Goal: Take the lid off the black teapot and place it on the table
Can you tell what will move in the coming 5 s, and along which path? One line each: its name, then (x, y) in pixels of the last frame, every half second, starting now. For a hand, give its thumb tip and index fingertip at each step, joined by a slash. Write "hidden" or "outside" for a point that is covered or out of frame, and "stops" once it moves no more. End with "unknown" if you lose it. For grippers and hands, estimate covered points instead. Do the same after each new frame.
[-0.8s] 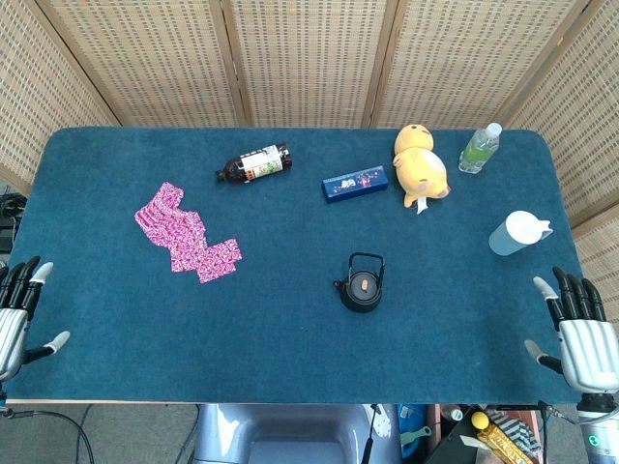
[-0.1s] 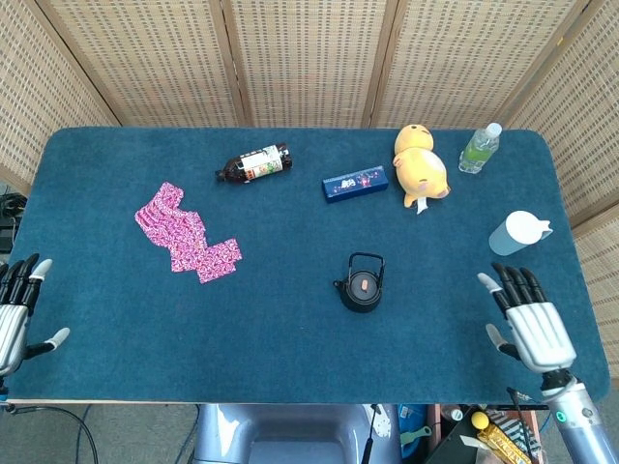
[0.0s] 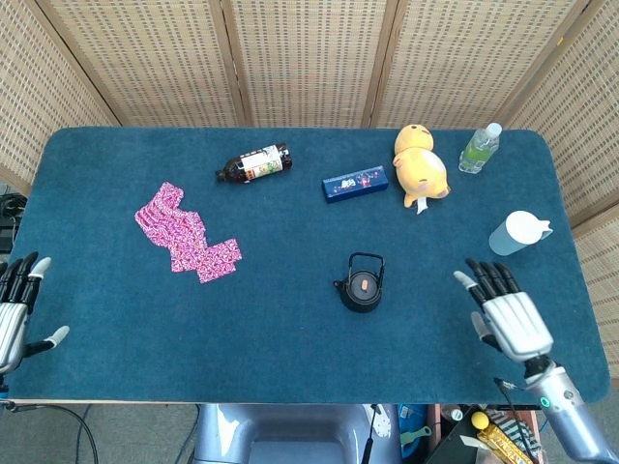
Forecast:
black teapot: (362, 287) (362, 287) (362, 288) (376, 290) (382, 291) stops
black teapot lid: (364, 285) (364, 285) hidden (380, 290) (382, 290) (382, 290) (382, 290) (382, 290) (382, 290) (381, 289) (358, 300)
right robot hand: (473, 313)/(456, 273) (371, 287)/(346, 257) (355, 282)/(337, 256) (387, 278)/(376, 258) (399, 285)/(381, 248) (395, 293)/(384, 267) (387, 292)/(382, 280) (384, 292)/(381, 283) (385, 294)/(382, 285) (383, 292)/(381, 284) (361, 301)/(357, 294)

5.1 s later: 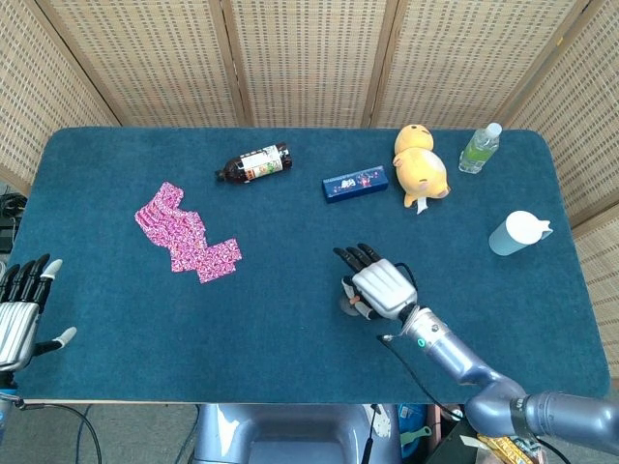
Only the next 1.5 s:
black teapot lid: (352, 303) (335, 319) stops
right robot hand: (356, 304)/(351, 297) (342, 329)/(324, 308) (414, 329)/(401, 285) (457, 329)/(447, 271)

